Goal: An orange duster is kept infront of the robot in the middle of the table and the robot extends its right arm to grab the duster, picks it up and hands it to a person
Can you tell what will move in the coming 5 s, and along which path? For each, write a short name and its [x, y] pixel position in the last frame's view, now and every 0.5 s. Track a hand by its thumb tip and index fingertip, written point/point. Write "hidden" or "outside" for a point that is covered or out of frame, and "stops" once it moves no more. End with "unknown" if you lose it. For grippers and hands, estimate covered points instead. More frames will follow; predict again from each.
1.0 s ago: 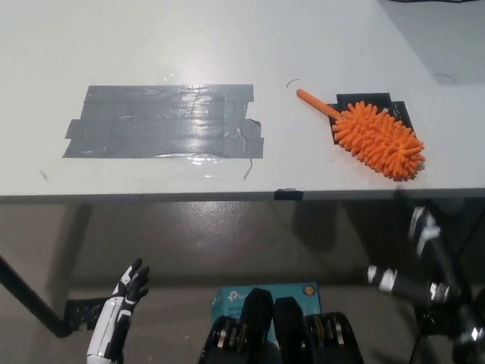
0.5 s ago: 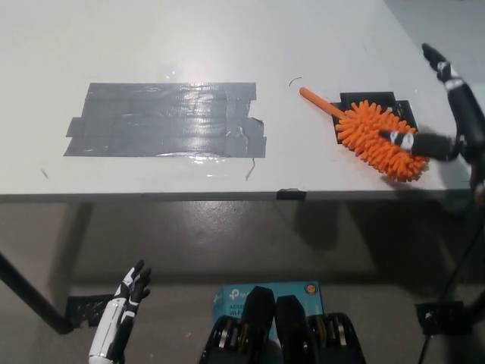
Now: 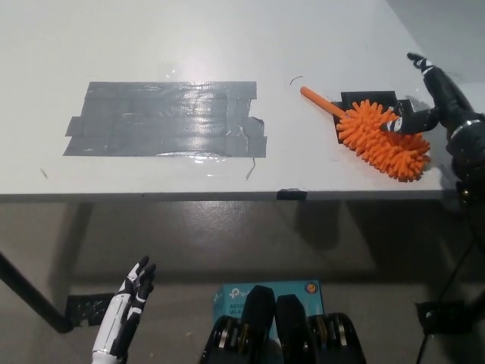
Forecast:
orange duster: [374, 136] [374, 136] [374, 136] [371, 135] [369, 132] [368, 124] [370, 120] [378, 119] [363, 116] [344, 103] [322, 99]
left robot hand: [152, 286]/[147, 256] [156, 277]/[150, 251] [161, 274]/[152, 248] [160, 269]/[152, 243] [160, 262]/[152, 235] [159, 255]/[151, 228] [159, 246]/[149, 219] [161, 254]/[148, 216] stops
right robot hand: [381, 127]/[408, 55] [352, 145]/[377, 77] [348, 151]/[367, 84] [360, 157]/[376, 93] [362, 149]/[376, 92] [364, 143]/[372, 96] [364, 135]/[375, 97] [367, 131]/[383, 98] [354, 109]/[372, 91] [343, 89]/[358, 88] [326, 84]/[338, 88]

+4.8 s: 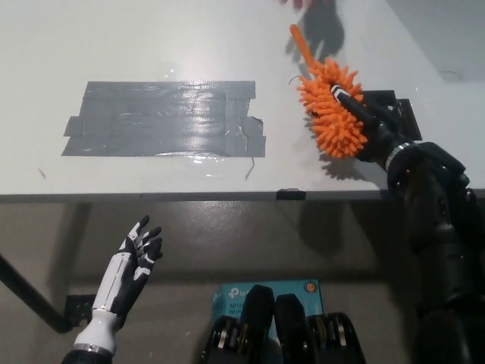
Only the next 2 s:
orange duster: [329, 101] [312, 96] hidden hidden hidden
left robot hand: [161, 255]/[148, 215] [160, 253]/[147, 214] [162, 246]/[147, 213] stops
right robot hand: [332, 86]/[345, 89] [316, 81]/[327, 86] [315, 68]/[307, 64] [337, 113]/[333, 63] [378, 198]/[379, 119]
human hand: [309, 5]/[298, 8] [289, 67]/[278, 58] outside outside outside

